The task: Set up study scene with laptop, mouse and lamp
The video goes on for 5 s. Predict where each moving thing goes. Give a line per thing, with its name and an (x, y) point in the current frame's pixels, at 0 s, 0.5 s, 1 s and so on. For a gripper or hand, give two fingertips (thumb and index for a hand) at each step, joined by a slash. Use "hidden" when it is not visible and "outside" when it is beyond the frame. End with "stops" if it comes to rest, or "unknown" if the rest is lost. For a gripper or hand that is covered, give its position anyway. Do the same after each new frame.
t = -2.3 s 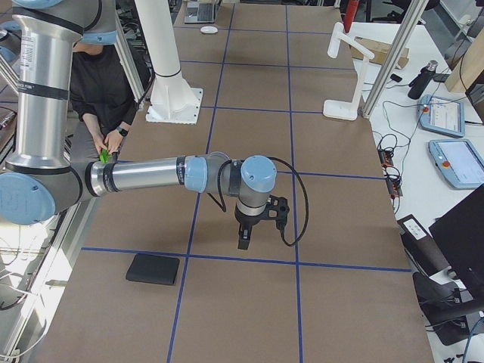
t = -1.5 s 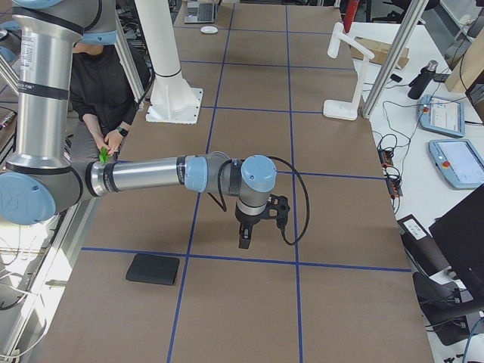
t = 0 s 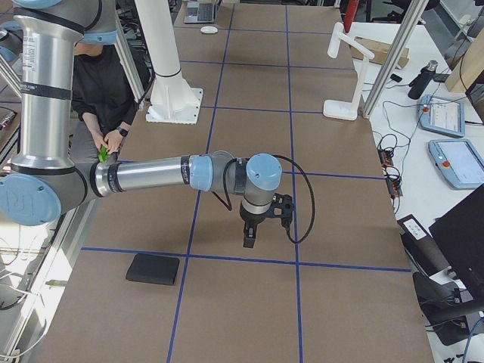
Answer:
green-handled reacher stick: (88, 198) (88, 198) (88, 198) (87, 199) (86, 201) (86, 202) (84, 203) (83, 204) (87, 196) (93, 188) (97, 181)
robot's right gripper: (249, 217)/(247, 243) (249, 219)/(247, 244) (250, 215)/(247, 241) (252, 208)/(249, 234) (252, 206)/(249, 232) stops

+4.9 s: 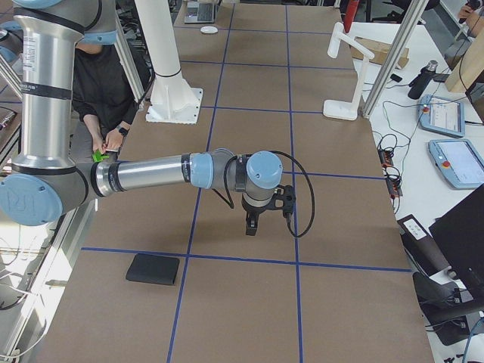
grey laptop: (203, 11) (207, 9) (213, 8) (228, 4) (243, 6) (258, 10) (264, 21) (263, 35) (256, 52) (257, 60) (261, 66)
human hand on the right: (104, 144)/(106, 150) (104, 138)/(104, 145) (103, 132)/(102, 141) (104, 133)/(102, 141) (104, 133)/(102, 141) (104, 133)/(102, 141) (105, 134)/(102, 141) (105, 135)/(102, 142) stops
robot's left gripper: outside outside outside outside outside outside outside outside (270, 10)/(271, 11) (272, 25)/(273, 25) (276, 29)/(277, 29)

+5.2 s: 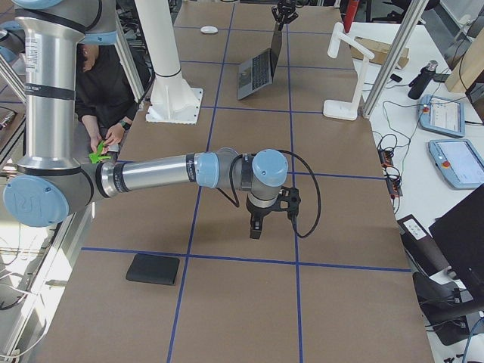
grey laptop: (262, 68) (267, 72) (272, 76) (278, 79) stops
green-handled reacher stick: (95, 184) (89, 191) (84, 197) (79, 204) (84, 197) (89, 189) (94, 183) (97, 179) (99, 175) (101, 172) (102, 169)
robot's left gripper: (278, 31)/(279, 31) (284, 39)/(285, 40) (292, 48)/(293, 48) (297, 53)/(298, 53) (298, 54)/(299, 54) (294, 51)/(306, 52) (287, 39)/(304, 40) (278, 29)/(294, 31) (271, 23)/(282, 29) (265, 19)/(272, 26) (265, 20)/(272, 27)
robot's right gripper: (256, 207)/(254, 233) (260, 208)/(258, 234) (261, 208)/(259, 234) (261, 208)/(259, 234) (261, 208)/(259, 234) (261, 207)/(260, 233) (261, 202)/(261, 227) (241, 211)/(246, 236) (205, 226)/(211, 252) (190, 238)/(197, 263) (189, 241)/(200, 263)

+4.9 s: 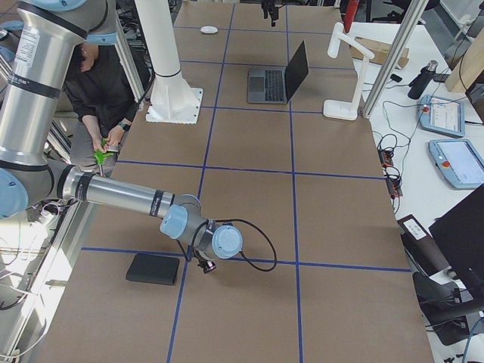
black mouse pad: (153, 269) (153, 269) (153, 269) (153, 269) (152, 269) (152, 269) (158, 260) (170, 244) (181, 227) (201, 201) (228, 167)
robot's right gripper: (189, 239)/(200, 262) (186, 245)/(197, 267) (178, 251)/(188, 273) (173, 253)/(183, 275) (164, 256)/(174, 278) (161, 256)/(171, 278) (162, 257)/(169, 274) (169, 259)/(170, 261) (182, 228)/(182, 228) (204, 180)/(204, 180) (230, 147)/(230, 147)

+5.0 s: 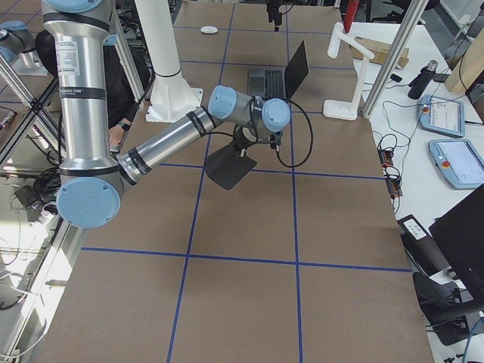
black mouse pad: (229, 165) (238, 133) (245, 127) (252, 136) (255, 138) (252, 133) (252, 128) stops
robot's right gripper: (232, 144)/(232, 144) (244, 109)/(244, 109) (247, 113)/(247, 113) (254, 125)/(254, 125) (261, 125)/(261, 125) (264, 120)/(264, 120) (265, 116)/(265, 116) (267, 116)/(267, 117) (268, 116)/(268, 116) (270, 112)/(271, 118) (277, 102)/(278, 117)

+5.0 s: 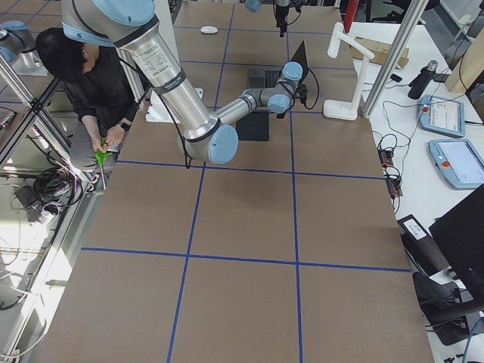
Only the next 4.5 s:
robot's left gripper: (277, 28)/(280, 37) (274, 28)/(277, 36) (257, 19)/(258, 27) (241, 13)/(243, 20) (228, 11)/(231, 18) (219, 17)/(221, 24) (213, 20)/(213, 28) (210, 22)/(208, 30) stops
robot's right gripper: (278, 102)/(279, 117) (294, 112)/(293, 128) (298, 127)/(298, 143) (292, 135)/(292, 152) (283, 143)/(284, 161) (281, 145)/(281, 163) stops

